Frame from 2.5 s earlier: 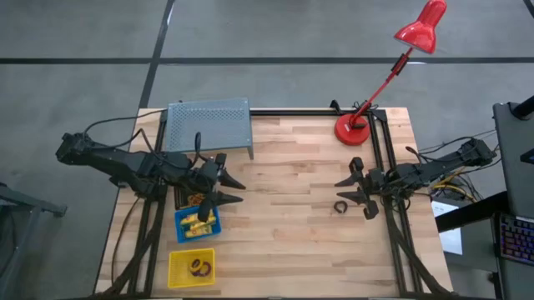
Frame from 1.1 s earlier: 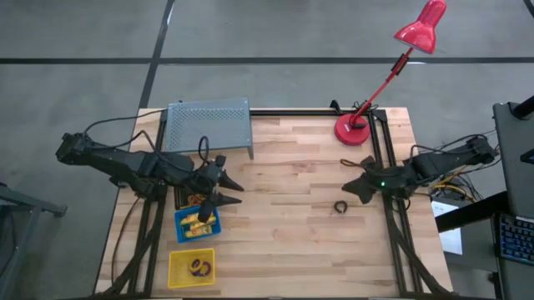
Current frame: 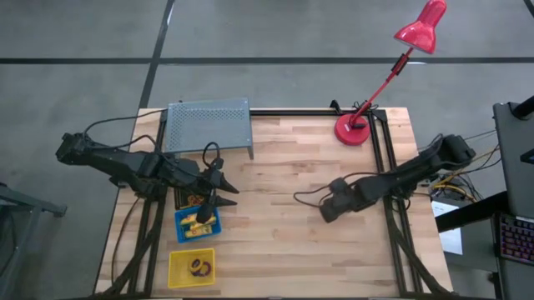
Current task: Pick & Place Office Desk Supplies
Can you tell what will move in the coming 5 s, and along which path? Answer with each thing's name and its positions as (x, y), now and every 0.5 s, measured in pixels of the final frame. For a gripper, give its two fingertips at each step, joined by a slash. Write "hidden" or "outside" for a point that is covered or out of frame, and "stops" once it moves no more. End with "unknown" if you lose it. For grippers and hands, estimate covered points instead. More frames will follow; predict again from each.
black coiled ring: hidden hidden hidden hidden hidden (273, 219) (249, 233) (242, 239) (240, 242) (242, 241) (243, 239)
robot's right gripper: (334, 208)/(339, 205) (333, 209)/(338, 207) (334, 209)/(336, 208) (330, 210)/(330, 210) (299, 217)/(299, 216) (272, 223)/(272, 222) (246, 237)/(246, 237) (238, 248)/(238, 247) (238, 248)/(238, 245) (239, 251)/(240, 244) (241, 250)/(243, 244)

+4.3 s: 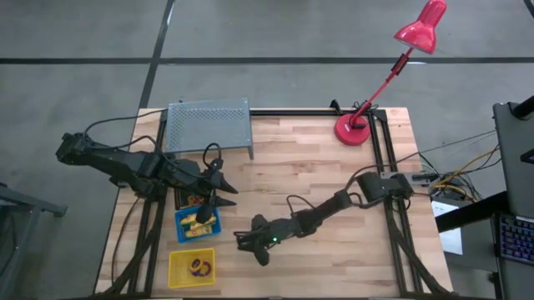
robot's right gripper: (238, 250)/(239, 244) (241, 251)/(242, 244) (243, 250)/(246, 244) (248, 252)/(252, 247) (251, 253)/(256, 250) (262, 244)/(266, 238) (260, 229)/(262, 221) (279, 214)/(280, 203) (316, 206)/(313, 195) (335, 200)/(333, 192) (338, 197)/(336, 191)

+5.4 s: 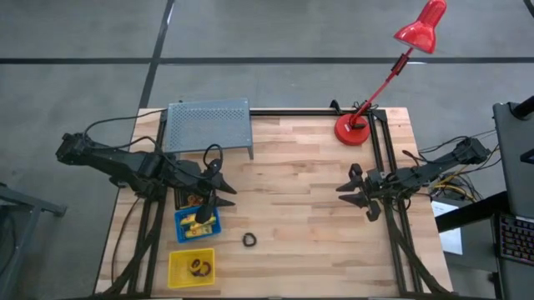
robot's left gripper: (236, 194)/(235, 205) (237, 194)/(236, 204) (237, 195)/(236, 205) (241, 223)/(242, 232) (252, 223)/(254, 232) (250, 226)/(251, 236) (249, 228)/(251, 238) (250, 231)/(251, 237) (252, 235)/(252, 236) (245, 231)/(245, 231) (208, 227)/(208, 228)

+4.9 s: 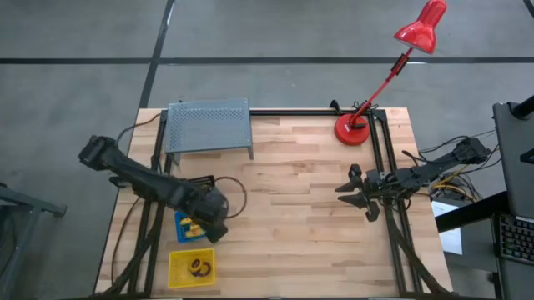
robot's left gripper: (212, 222)/(213, 223) (203, 246)/(204, 247) (193, 255)/(194, 256) (192, 265)/(193, 267) (191, 259)/(197, 266) (209, 243)/(214, 252) (261, 204)/(263, 216) (288, 176)/(289, 188) (262, 167)/(262, 180) (222, 163)/(220, 175) (192, 160)/(190, 172)

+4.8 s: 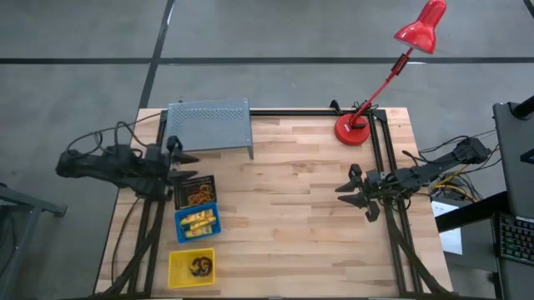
robot's left gripper: (201, 161)/(199, 173) (194, 161)/(192, 172) (193, 160)/(196, 167) (189, 173)/(194, 180) (191, 173)/(197, 180) (191, 171)/(196, 178) (193, 174)/(198, 182) (192, 176)/(197, 184) (193, 179)/(198, 187) stops

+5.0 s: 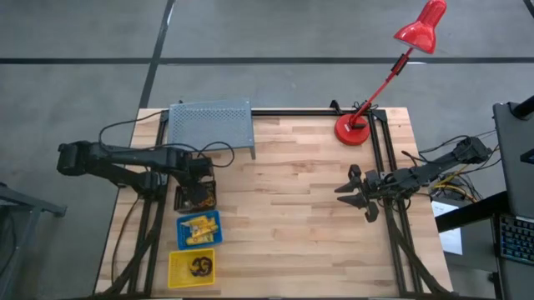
black basket of rubber bands: (195, 197) (196, 198) (196, 198) (196, 198) (202, 197) (209, 192) (216, 187) (212, 168) (197, 135) (199, 119) (209, 110)
robot's left gripper: (195, 183)/(199, 190) (197, 177)/(200, 184) (196, 180)/(200, 187) (196, 183)/(198, 187) (198, 185)/(198, 186) (198, 182)/(199, 183) (206, 176)/(207, 177) (203, 161)/(204, 162) (184, 132)/(185, 132) (169, 120)/(170, 120) (196, 111)/(197, 111)

